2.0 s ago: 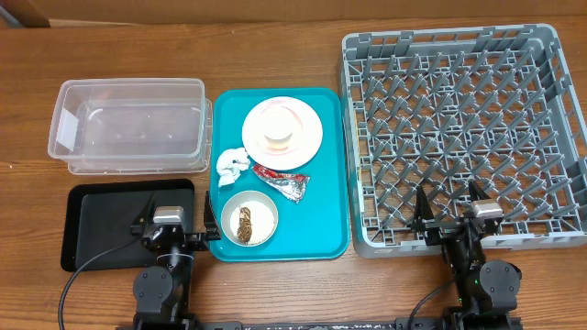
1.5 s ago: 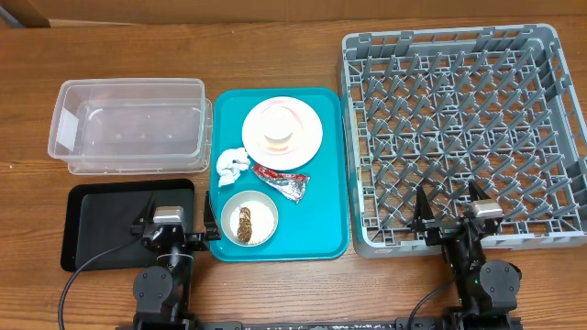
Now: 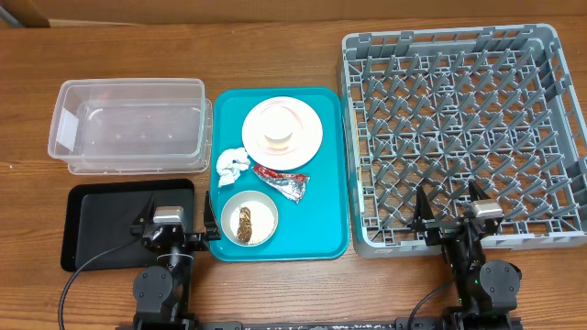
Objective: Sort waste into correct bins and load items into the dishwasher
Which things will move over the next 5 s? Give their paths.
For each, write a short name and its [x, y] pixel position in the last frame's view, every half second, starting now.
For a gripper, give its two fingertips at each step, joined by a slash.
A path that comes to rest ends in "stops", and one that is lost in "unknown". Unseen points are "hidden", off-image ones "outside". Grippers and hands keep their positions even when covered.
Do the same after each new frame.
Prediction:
robot's left gripper: [156, 195]/[206, 193] [156, 195]/[206, 193] [156, 194]/[206, 192] [160, 187]/[212, 191] [166, 191]/[221, 197] [206, 167]/[231, 164] [212, 162]/[220, 161] [204, 158]/[232, 146] [204, 177]/[231, 154] [211, 181]/[236, 156] [218, 187]/[243, 160]

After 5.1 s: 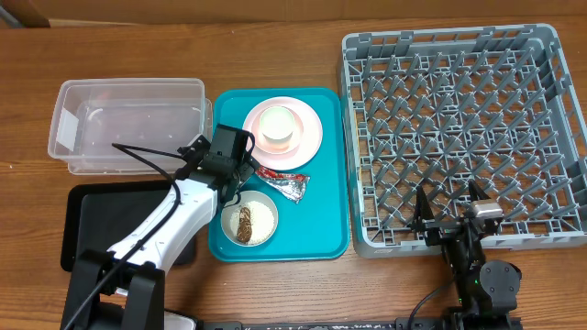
crumpled white napkin: hidden hidden hidden hidden hidden hidden hidden [191, 112] [176, 121] [157, 133] hidden
robot's left gripper: [218, 187]/[243, 160] [219, 188]/[245, 155] [222, 188]/[240, 149] [222, 192]/[237, 153] [222, 192]/[237, 153] [228, 179]/[232, 169] [229, 167]/[229, 167] [203, 125]/[203, 124] [131, 127]/[131, 127] [130, 128]/[137, 121] [139, 133]/[157, 119]

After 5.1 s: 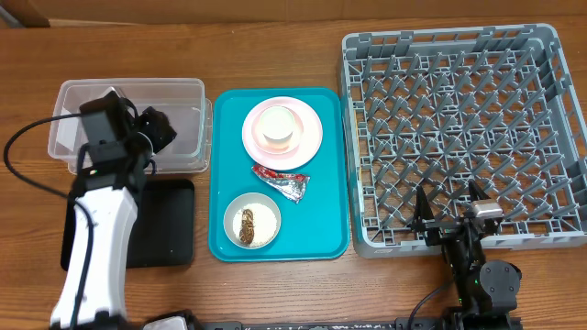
red and silver foil wrapper: [283, 182] [283, 182] [283, 182] [283, 182] [284, 183] [260, 157] [219, 113] [203, 119] [186, 126] [180, 128] [179, 127]
robot's left gripper: [147, 130]/[165, 116] [229, 157]/[251, 148] [247, 170]/[271, 162] [254, 170]/[269, 163] [261, 170]/[265, 168] [262, 154]/[262, 154] [191, 97]/[191, 97] [145, 98]/[145, 98] [135, 113]/[149, 100] [193, 127]/[211, 117] [274, 193]/[296, 194]

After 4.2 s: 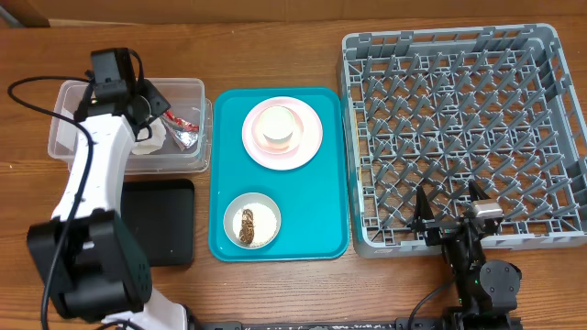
small grey-white bowl: [252, 220] [252, 220] [252, 220] [252, 220] hidden hidden hidden [250, 218] [243, 211] [237, 205] [215, 199]
brown food scrap: [247, 226] hidden hidden hidden hidden hidden hidden hidden hidden hidden [208, 206]
white rice: [255, 224] [255, 224] [255, 224] [255, 224] hidden hidden hidden hidden hidden hidden [216, 203]
robot's left gripper: [141, 115]/[159, 101] [237, 159]/[258, 153] [276, 202]/[298, 204] [271, 219]/[290, 218] [278, 225]/[289, 225] [277, 223]/[288, 223] [277, 221]/[284, 221] [279, 222]/[282, 221] [278, 220]/[278, 220] [269, 202]/[270, 203] [244, 195]/[244, 195]

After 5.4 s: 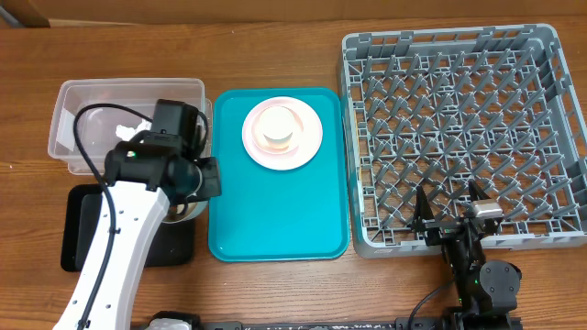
small grey-white bowl: [178, 194] [157, 202] [145, 200] [138, 201] [138, 197] [140, 189] [144, 185] [146, 185] [155, 185] [189, 182] [221, 186]
brown food scrap: [172, 203] [152, 210] [141, 208] [132, 216] [129, 231] [127, 239] stops
white rice: [180, 198] [159, 205] [145, 208] [135, 219] [135, 230] [138, 232] [139, 231] [139, 230] stops
robot's left gripper: [204, 187]/[204, 187] [180, 189]/[180, 189] [156, 175]/[156, 175] [134, 191]/[134, 191] [130, 186]/[130, 186] [133, 187]/[133, 186] [133, 183]/[133, 183] [132, 181]/[132, 181] [137, 184]/[137, 184] [174, 182]/[174, 182] [250, 182]/[250, 182]

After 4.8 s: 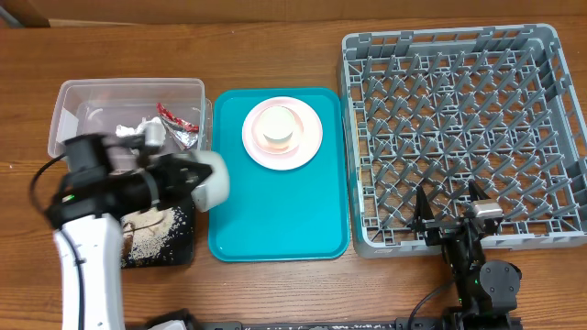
small grey-white bowl: [209, 181] [239, 195] [262, 206] stops
white cup: [277, 126] [277, 126] [277, 126] [277, 126] [277, 126] [278, 128] [279, 132] [277, 104] [267, 89] [274, 101] [289, 115]
robot's left gripper: [217, 169]/[217, 169] [274, 194]/[274, 194] [264, 194]/[288, 191] [252, 123]/[271, 117] [257, 133]/[275, 128] [262, 131]/[268, 130] [264, 135]/[264, 135] [259, 110]/[259, 110] [247, 92]/[247, 91] [254, 98]/[254, 98] [270, 111]/[270, 111]
robot's right gripper: [420, 187]/[468, 182] [420, 187]/[468, 182] [420, 187]/[469, 182] [420, 187]/[468, 182] [420, 187]/[468, 182] [420, 187]/[468, 182] [420, 187]/[468, 182] [420, 187]/[468, 182] [418, 187]/[467, 182] [395, 201]/[429, 186] [391, 204]/[417, 185]

